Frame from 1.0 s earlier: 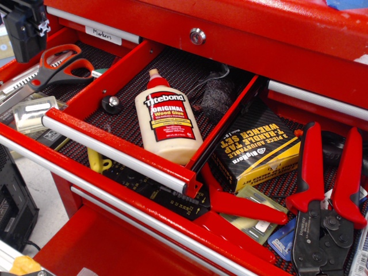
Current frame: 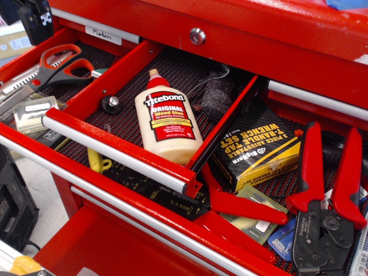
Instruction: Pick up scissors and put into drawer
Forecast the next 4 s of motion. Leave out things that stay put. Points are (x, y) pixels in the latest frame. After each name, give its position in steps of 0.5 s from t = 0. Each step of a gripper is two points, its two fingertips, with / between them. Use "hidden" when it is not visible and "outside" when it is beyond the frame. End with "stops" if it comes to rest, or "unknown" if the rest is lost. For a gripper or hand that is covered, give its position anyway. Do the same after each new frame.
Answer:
orange and gray scissors: (47, 78) (47, 78) (47, 78) (47, 78) (45, 82) (48, 83) (68, 68) (88, 53) (101, 44)
black robot gripper: (39, 44)/(11, 24) (43, 75)/(15, 57) (43, 93)/(16, 76) (44, 100)/(19, 85) (36, 101)/(17, 89) (31, 99)/(17, 89) (49, 86)/(35, 76) (67, 73)/(54, 64) (78, 66)/(64, 56)

